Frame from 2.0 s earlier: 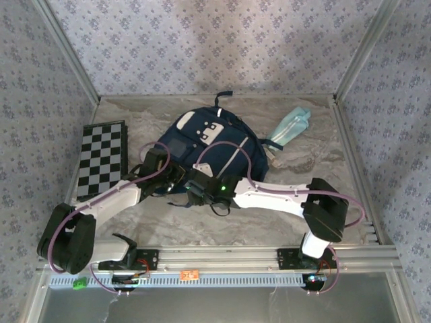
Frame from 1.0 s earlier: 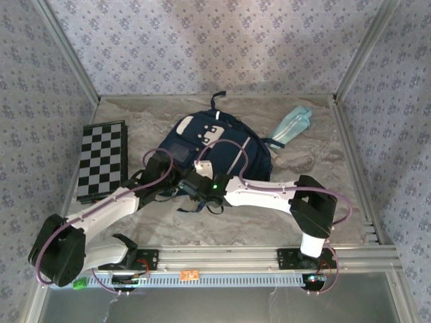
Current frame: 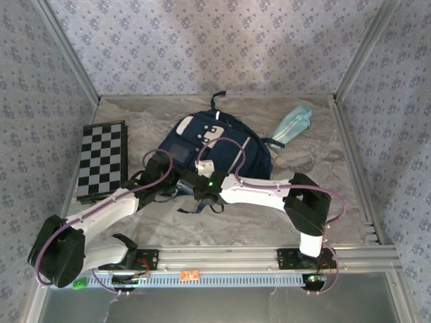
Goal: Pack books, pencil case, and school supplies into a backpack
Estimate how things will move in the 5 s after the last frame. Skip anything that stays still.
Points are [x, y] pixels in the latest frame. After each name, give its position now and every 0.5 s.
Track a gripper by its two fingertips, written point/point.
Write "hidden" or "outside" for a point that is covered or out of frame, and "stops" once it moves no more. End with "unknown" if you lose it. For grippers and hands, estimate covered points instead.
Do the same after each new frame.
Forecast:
navy blue backpack: [214, 150] [211, 150] [207, 150] [207, 150] [207, 145] [205, 143] [205, 143] [204, 143] [199, 146] stops
left gripper: [183, 178]/[180, 183] [180, 176]/[177, 180] [177, 174]/[174, 177] [177, 174]/[174, 177] [174, 157]/[171, 161] [166, 151]/[163, 156] [180, 170]/[172, 185] [184, 174]/[180, 180] [172, 164]/[169, 168] [169, 154]/[164, 161] [182, 170]/[172, 184]
right gripper: [179, 184]/[183, 189] [188, 188]/[191, 192] [196, 192]/[199, 196] [193, 189]/[195, 193] [201, 188]/[203, 192] [185, 180]/[188, 185] [184, 180]/[187, 184] [184, 180]/[187, 185] [200, 182]/[202, 186] [192, 173]/[195, 177] [191, 175]/[194, 179]

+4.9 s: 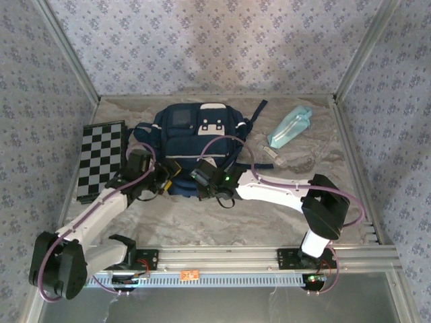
left gripper: [181, 168]/[170, 184] [188, 175]/[183, 182] [181, 175]/[178, 179] [169, 164]/[163, 172] [167, 158]/[157, 171] [176, 166]/[170, 176] [186, 174]/[182, 181] [185, 177]/[182, 181] [177, 177]/[175, 181] [174, 179]/[171, 182] [171, 177]/[164, 187]
right gripper: [191, 174]/[194, 178] [190, 176]/[193, 180] [196, 178]/[199, 182] [194, 170]/[197, 175] [186, 168]/[189, 172] [186, 170]/[189, 174] [186, 172]/[189, 176] [193, 172]/[195, 176] [208, 161]/[211, 174] [214, 159]/[217, 176] [218, 165]/[216, 179]

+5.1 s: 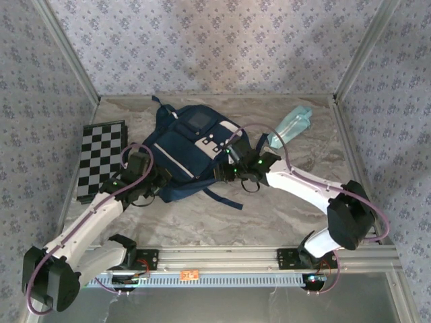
left gripper: [171, 176]/[163, 188] [181, 173]/[172, 186] [183, 180]/[178, 186] [176, 177]/[173, 181] [178, 170]/[175, 179] [202, 171]/[200, 185] [216, 170]/[214, 180] [213, 168]/[211, 175] [206, 167]/[204, 175] [207, 166]/[205, 175] [204, 166]/[203, 171]
right gripper: [218, 166]/[215, 179] [202, 149]/[200, 162] [199, 151]/[198, 163] [199, 153]/[199, 163] [198, 151]/[197, 159] [198, 146]/[197, 153] [199, 142]/[198, 149] [200, 140]/[198, 146] [199, 139]/[197, 146] stops

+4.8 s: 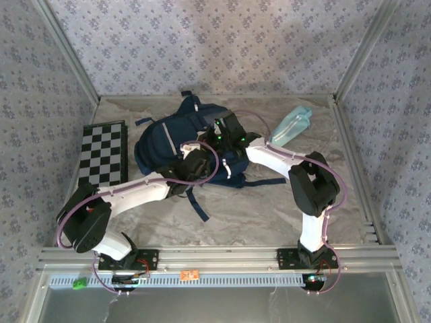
left gripper: [209, 166]/[207, 172] [196, 165]/[194, 170] [181, 163]/[180, 175] [187, 167]/[185, 187] [201, 172]/[200, 188] [201, 172]/[200, 188] [203, 173]/[202, 186] [205, 175]/[203, 185] [205, 176]/[204, 184] [199, 175]/[198, 183] [194, 175]/[193, 182]
right gripper: [199, 135]/[198, 142] [199, 136]/[197, 143] [198, 137]/[196, 145] [197, 132]/[199, 142] [202, 134]/[212, 144] [205, 149]/[210, 161] [210, 145]/[216, 155] [215, 141]/[222, 149] [220, 137]/[227, 143] [224, 134]/[227, 140] [227, 132]/[227, 137]

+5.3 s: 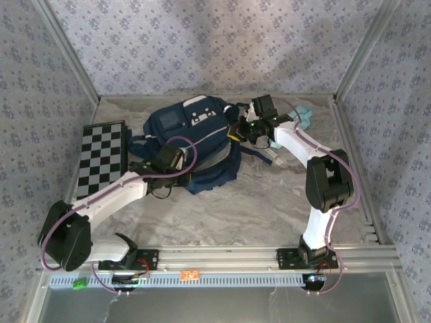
left gripper: [191, 174]/[189, 182] [196, 173]/[195, 180] [197, 172]/[195, 179] [185, 170]/[183, 176] [171, 162]/[170, 168] [169, 157]/[168, 165] [177, 161]/[175, 172] [176, 166]/[174, 174] [175, 165]/[174, 172] [173, 160]/[171, 166] [173, 154]/[171, 164]
right gripper: [230, 131]/[228, 136] [218, 142]/[216, 148] [211, 148]/[209, 153] [213, 147]/[211, 152] [215, 149]/[212, 155] [215, 151]/[212, 156] [214, 149]/[212, 155] [215, 149]/[212, 154] [215, 148]/[212, 153] [215, 147]/[212, 153] [228, 143]/[225, 150]

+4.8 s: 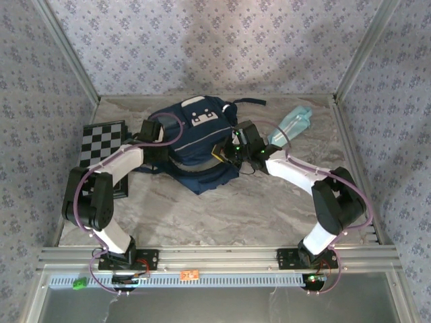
light teal pencil case: [290, 127] [290, 127] [290, 127] [290, 128] [285, 130] [277, 134] [266, 155] [257, 157] [247, 158] [230, 152] [213, 146]
left gripper: [168, 153]/[166, 159] [181, 156]/[179, 170] [207, 156]/[205, 170] [216, 155]/[214, 168] [218, 155]/[214, 168] [223, 158]/[216, 169] [224, 159]/[219, 165] [220, 144]/[215, 149] [215, 129]/[211, 133] [214, 127]/[210, 131] [212, 124]/[208, 129]
right gripper: [214, 148]/[211, 153] [248, 136]/[246, 144] [267, 130]/[272, 139] [274, 128]/[283, 138] [275, 134]/[280, 139] [274, 141]/[273, 147] [267, 161]/[267, 166] [259, 164]/[259, 170] [251, 167]/[251, 174] [233, 159]/[233, 166] [214, 151]/[214, 158]

